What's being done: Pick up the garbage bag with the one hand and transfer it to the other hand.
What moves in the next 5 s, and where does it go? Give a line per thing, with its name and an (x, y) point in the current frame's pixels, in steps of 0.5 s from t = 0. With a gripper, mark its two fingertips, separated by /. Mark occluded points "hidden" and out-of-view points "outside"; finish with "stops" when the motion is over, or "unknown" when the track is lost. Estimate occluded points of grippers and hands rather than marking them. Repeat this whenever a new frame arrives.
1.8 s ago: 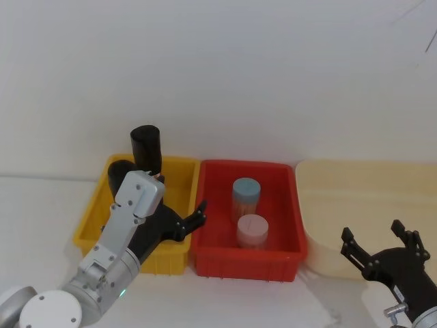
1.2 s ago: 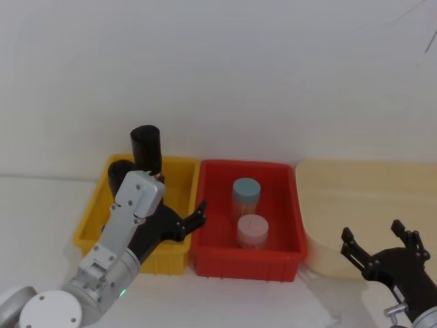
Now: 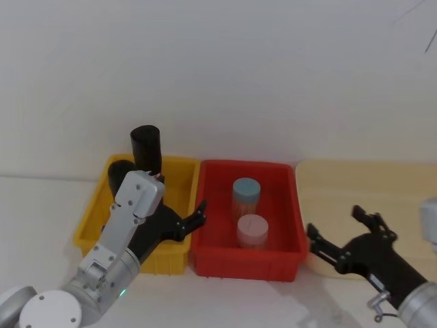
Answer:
pink-lidded toothpick jar: (251, 238) (251, 238) (251, 238) (250, 238) (249, 238) (247, 238) (265, 214) (296, 173) (350, 151) (374, 171) (380, 199)
robot's right gripper: (308, 228)/(352, 209) (271, 226)/(310, 202) (247, 227)/(284, 201) (231, 237)/(265, 210) (226, 238)/(258, 213) (229, 233)/(251, 216) (237, 216)/(260, 199) (275, 163)/(301, 148) (336, 135)/(367, 123) (361, 161)/(390, 150) (355, 176)/(394, 159)

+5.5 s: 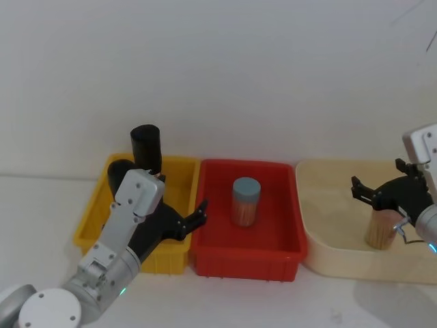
black garbage bag roll: (127, 204) (127, 204) (127, 204) (127, 204) (127, 204) (127, 204) (127, 204) (127, 203) (130, 188) (151, 145) (187, 134)
robot's left gripper: (167, 173)/(208, 199) (173, 172)/(214, 197) (149, 182)/(194, 203) (110, 179)/(159, 195) (101, 163)/(148, 177) (99, 161)/(145, 171) (106, 171)/(146, 179) (117, 176)/(139, 180) (120, 161)/(139, 165) (137, 104)/(154, 107) (176, 100)/(191, 101)

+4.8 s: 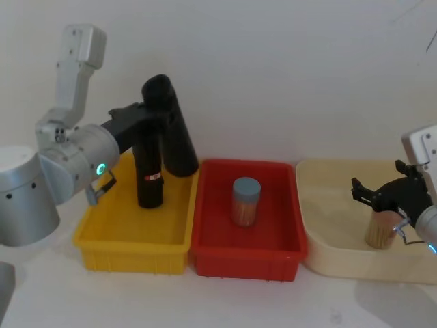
black garbage bag roll: (171, 127) (212, 143) (231, 141) (248, 138) (254, 137) (256, 136) (256, 136) (256, 136) (255, 136) (252, 139) (269, 133)
robot's left gripper: (158, 95)/(174, 97) (201, 111)/(216, 112) (230, 110)/(244, 112) (243, 105)/(258, 108) (248, 104)/(262, 107) (249, 103)/(264, 106) (250, 103)/(264, 106) (250, 103)/(264, 106) (250, 103)/(264, 106) (246, 102)/(270, 107) (239, 101)/(277, 108)
robot's right gripper: (354, 182)/(395, 164) (354, 182)/(395, 164) (354, 182)/(395, 164) (353, 182)/(394, 163) (339, 178)/(378, 158) (308, 172)/(344, 148) (268, 175)/(301, 150) (244, 171)/(275, 145) (229, 161)/(257, 140) (231, 155)/(248, 142) (246, 146)/(264, 133)

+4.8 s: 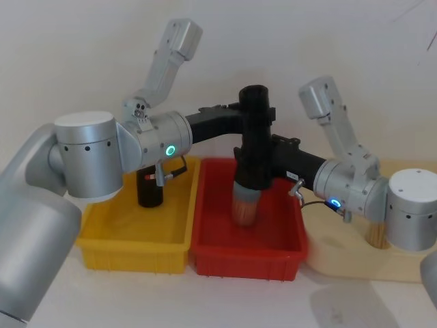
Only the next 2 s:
black garbage bag roll: (254, 137) (290, 126) (305, 151) (320, 177) (328, 187)
robot's right gripper: (236, 151)/(253, 139) (272, 138)/(291, 127) (312, 156)/(331, 145) (311, 180)/(335, 162) (309, 191)/(339, 166)

